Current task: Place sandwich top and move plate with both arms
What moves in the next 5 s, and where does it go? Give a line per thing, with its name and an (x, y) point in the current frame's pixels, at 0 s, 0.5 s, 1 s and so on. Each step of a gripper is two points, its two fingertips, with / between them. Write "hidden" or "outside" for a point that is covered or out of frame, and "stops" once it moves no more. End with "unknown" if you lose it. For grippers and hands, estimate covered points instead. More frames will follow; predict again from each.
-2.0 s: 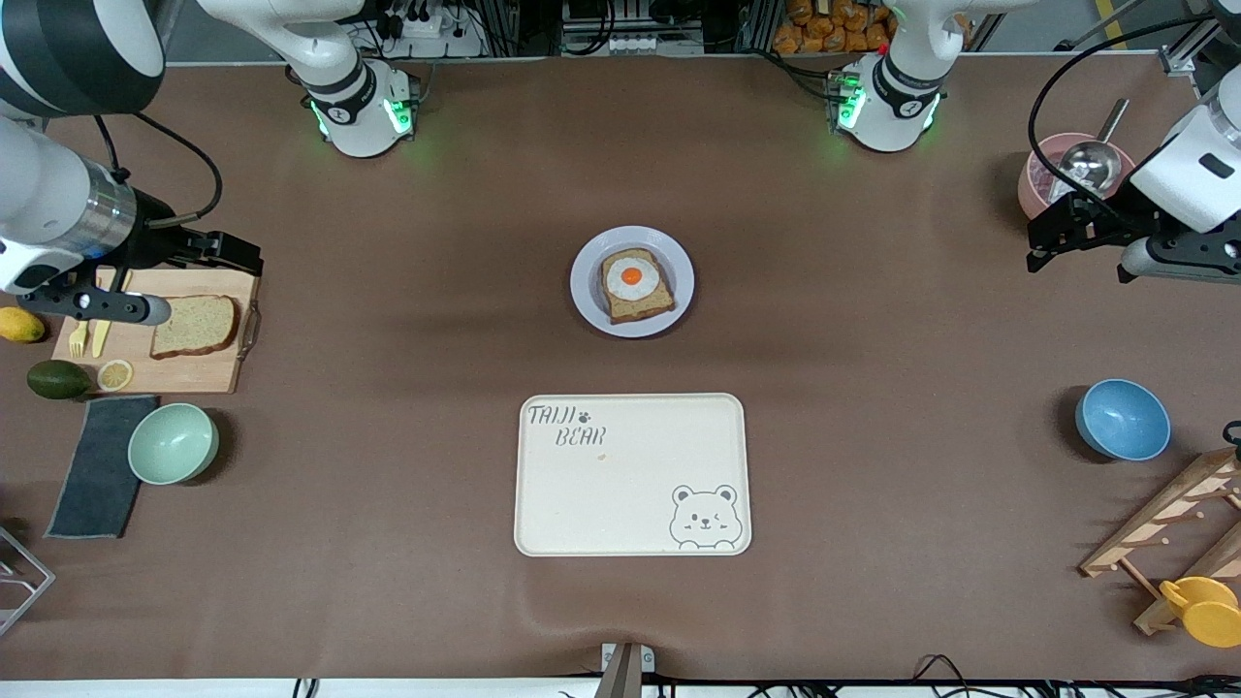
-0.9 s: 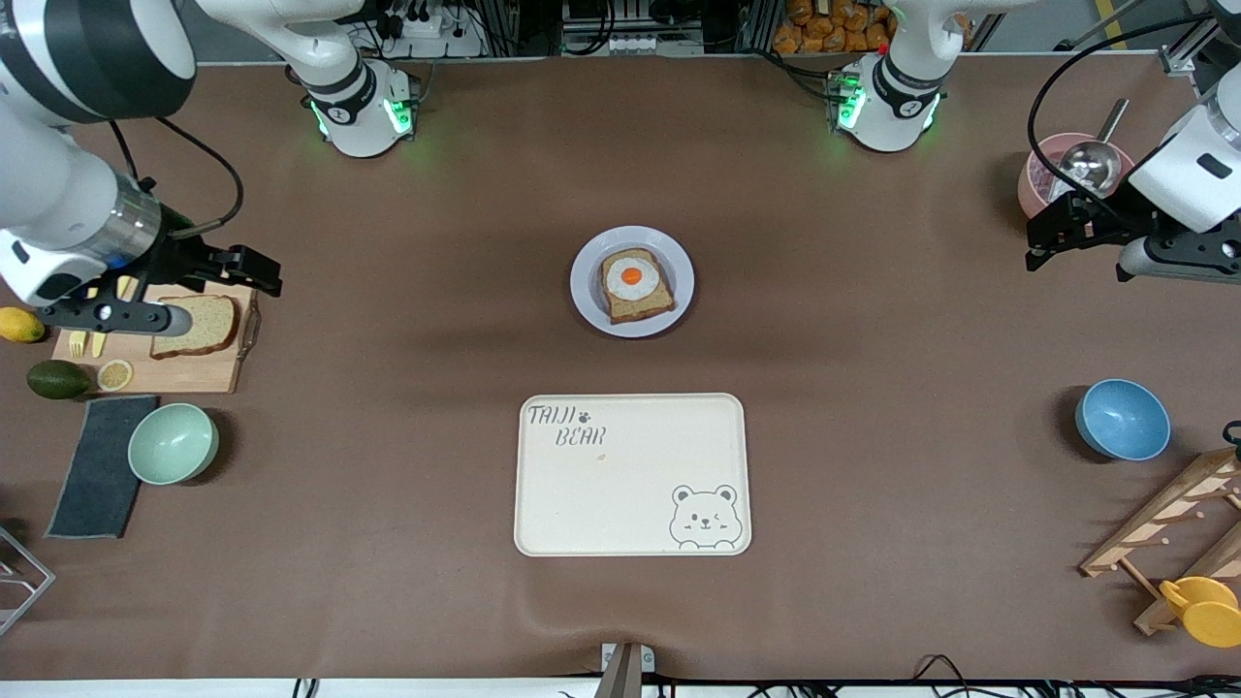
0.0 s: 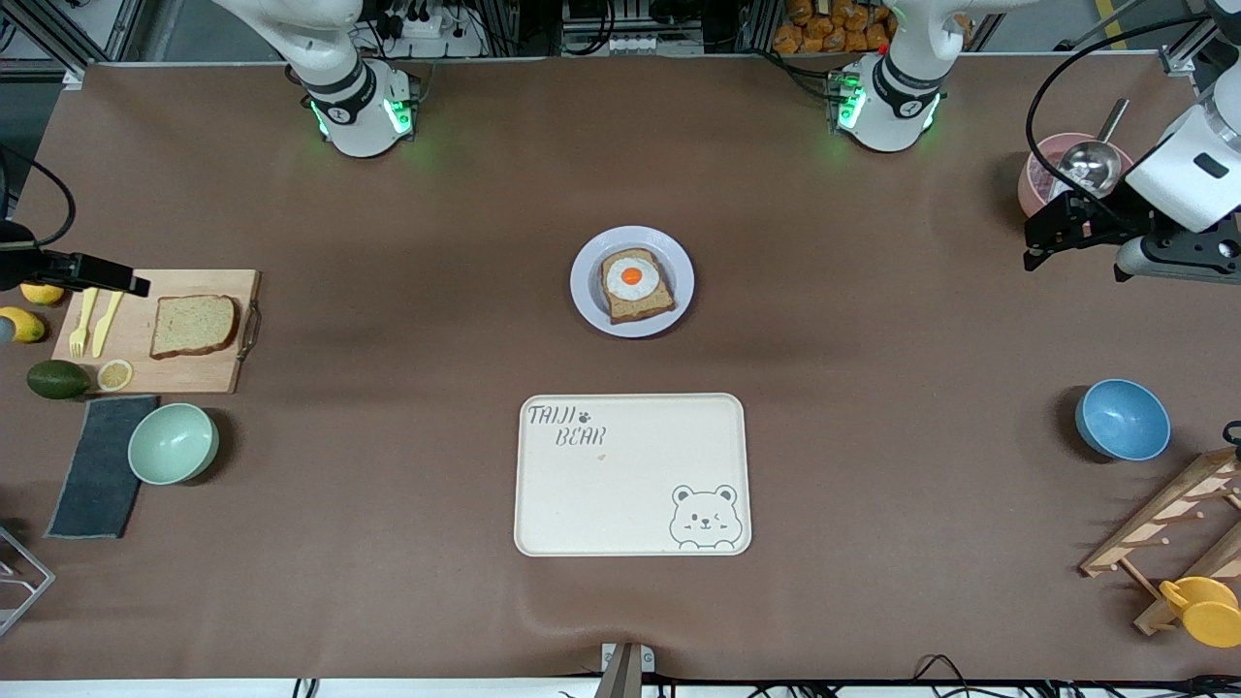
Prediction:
plain bread slice: (194, 326) (194, 326) (194, 326) (194, 326) (196, 326) (198, 326) (200, 325) (208, 324) (243, 324) (307, 321) (400, 311)
robot's left gripper: (1029, 265)/(1112, 274) (1013, 275)/(1088, 283) (996, 282)/(1068, 290) (973, 287)/(1041, 294) (904, 306)/(959, 311) (889, 311)/(944, 316) stops
robot's right gripper: (85, 284)/(144, 289) (64, 299)/(113, 294) (87, 322)/(129, 308) (122, 338)/(152, 325) (136, 340)/(159, 331) (149, 338)/(165, 331) (159, 339)/(160, 338) (157, 333)/(158, 332) (197, 332)/(198, 332) (260, 334)/(260, 333) (364, 331)/(365, 331)

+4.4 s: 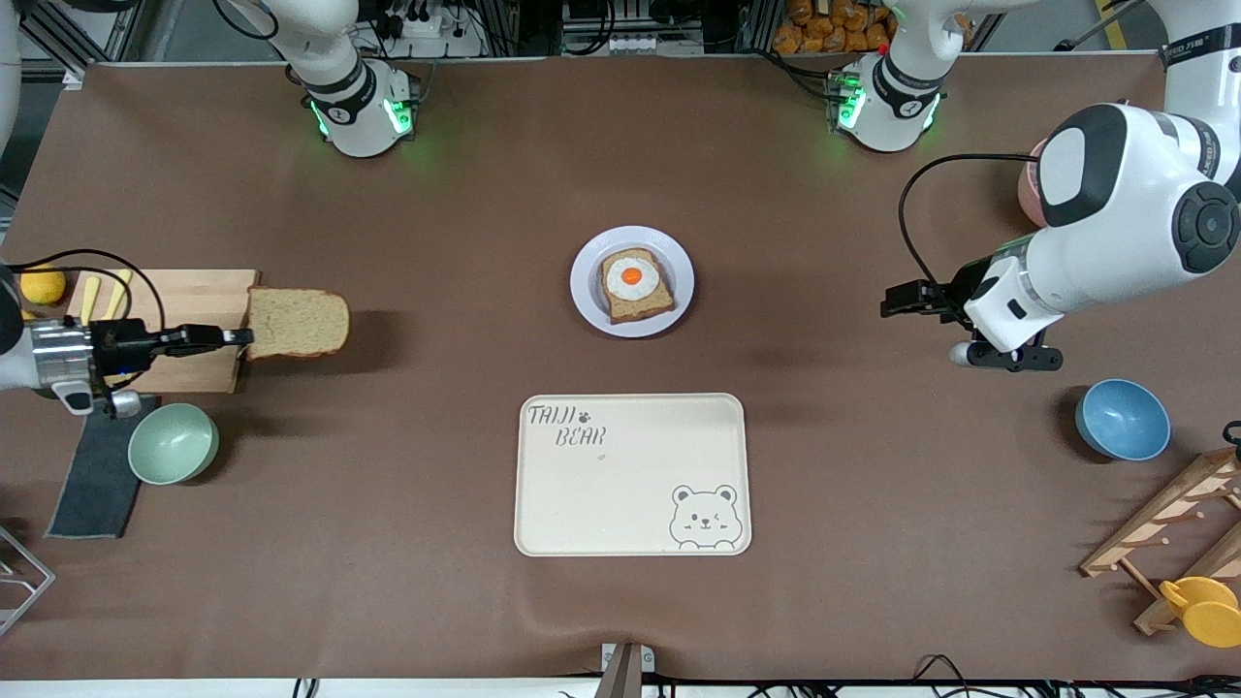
plain bread slice: (297, 322) (389, 312) (482, 303) (574, 293) (596, 287) (614, 280) (632, 274) stops
robot's left gripper: (884, 311)/(938, 316) (884, 311)/(938, 316) (883, 311)/(938, 316) (883, 311)/(938, 316) (882, 311)/(937, 316) (806, 305)/(854, 311) (759, 302)/(802, 304) (726, 301)/(766, 300) (723, 309)/(757, 299) (699, 285)/(735, 279) (699, 272)/(734, 273)
robot's right gripper: (251, 335)/(251, 334) (350, 331)/(351, 331) (467, 319)/(467, 319) (536, 301)/(537, 300) (569, 281)/(570, 281) (595, 272)/(596, 272) (597, 278)/(597, 277) (589, 284)/(603, 280) (563, 305)/(585, 297) (467, 334)/(492, 324) (300, 345)/(328, 330)

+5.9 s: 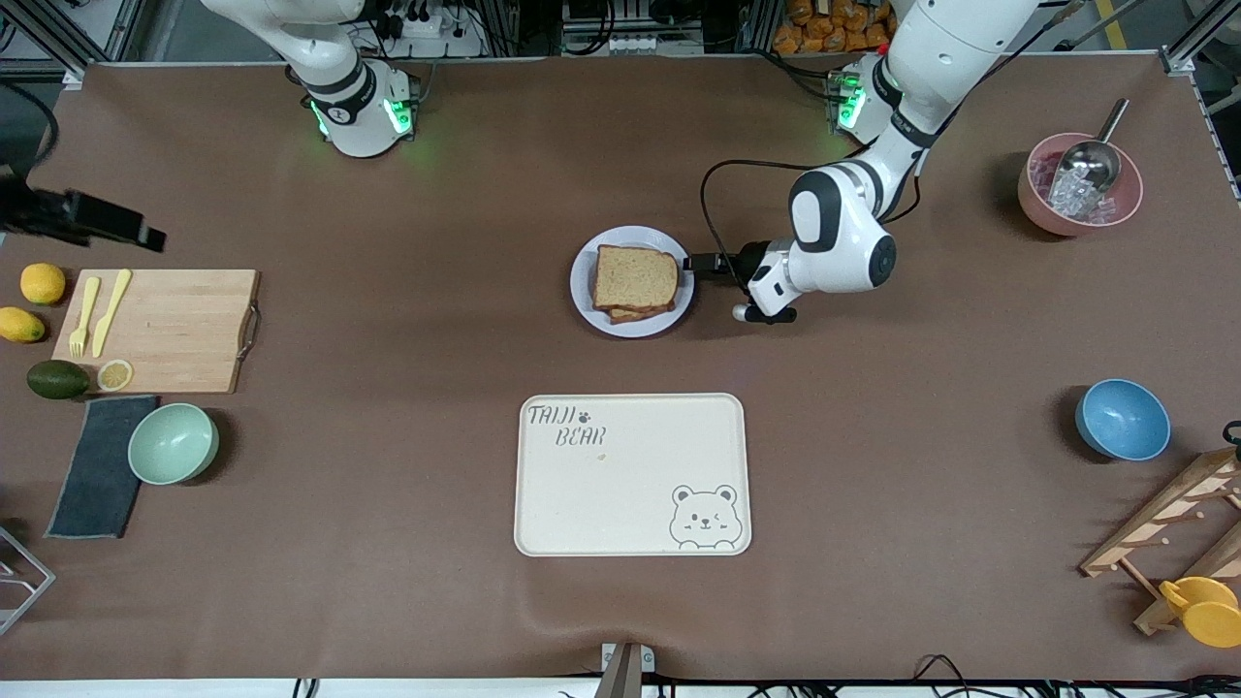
plain bread slice: (634, 277) (631, 279) (626, 279) (623, 280) (622, 280) (620, 278) (617, 293) (613, 320) (606, 382) (625, 452) (628, 487)
white round plate: (632, 281) (632, 281) (632, 281) (632, 281) (632, 281) (631, 283) (628, 297) (626, 324) (618, 379) (635, 444) (638, 476)
bread slice with fried egg: (636, 285) (636, 285) (636, 285) (636, 285) (635, 285) (633, 286) (632, 303) (632, 330) (627, 388) (643, 452) (646, 483)
robot's left gripper: (683, 265)/(717, 268) (680, 269)/(713, 271) (668, 267)/(701, 270) (663, 265)/(696, 268) (663, 267)/(676, 270) (665, 274)/(668, 274) (663, 277)/(666, 277) (660, 306)/(662, 306) (646, 350)/(649, 350) (665, 419)/(667, 417) (657, 441)/(659, 439)
robot's right gripper: (97, 240)/(164, 244) (93, 245)/(164, 251) (109, 265)/(188, 270) (99, 267)/(178, 274) stops

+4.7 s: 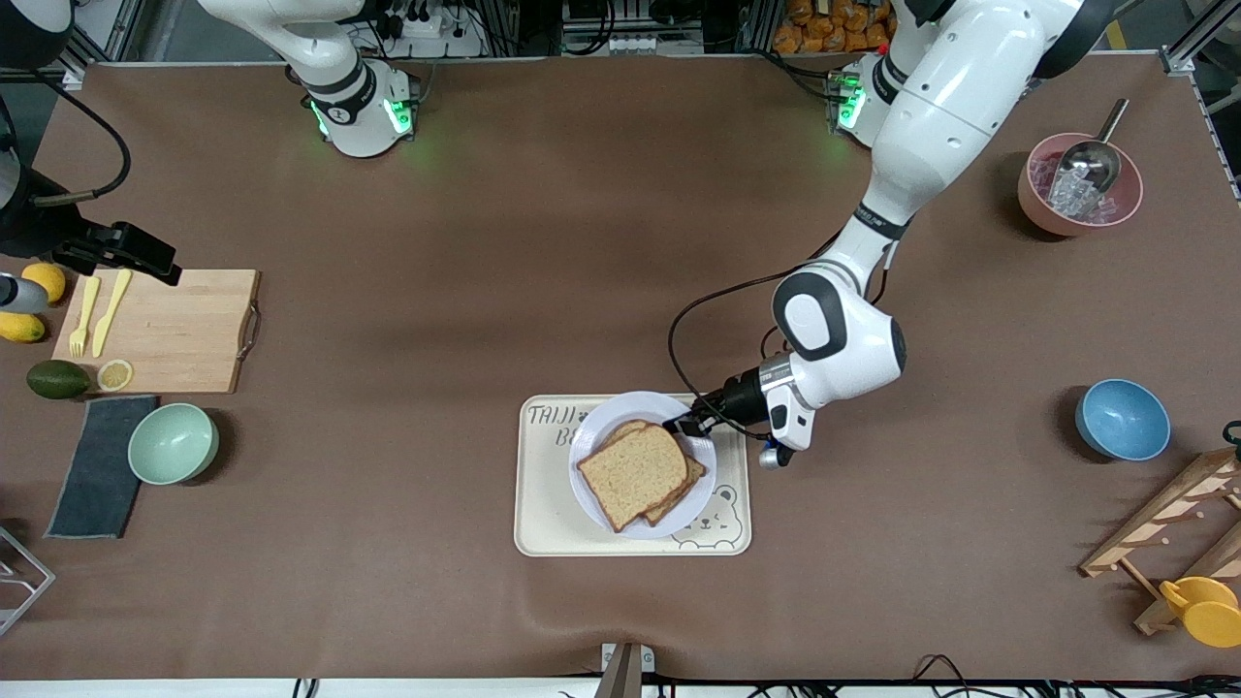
plain bread slice: (632, 475) (626, 492) (621, 489) (609, 495) stops
white round plate: (642, 465) (636, 481) (630, 479) (621, 485) stops
bread slice with fried egg: (650, 473) (644, 488) (638, 487) (628, 491) stops
robot's left gripper: (665, 429)/(666, 427) (656, 445)/(657, 443) (652, 445)/(653, 443) (641, 447)/(655, 433) (643, 457)/(665, 432) (664, 457)/(684, 431) (741, 452)/(760, 427) (821, 450)/(841, 426) (921, 398)/(950, 380) (973, 341)/(1027, 326) (1006, 314)/(1074, 305)

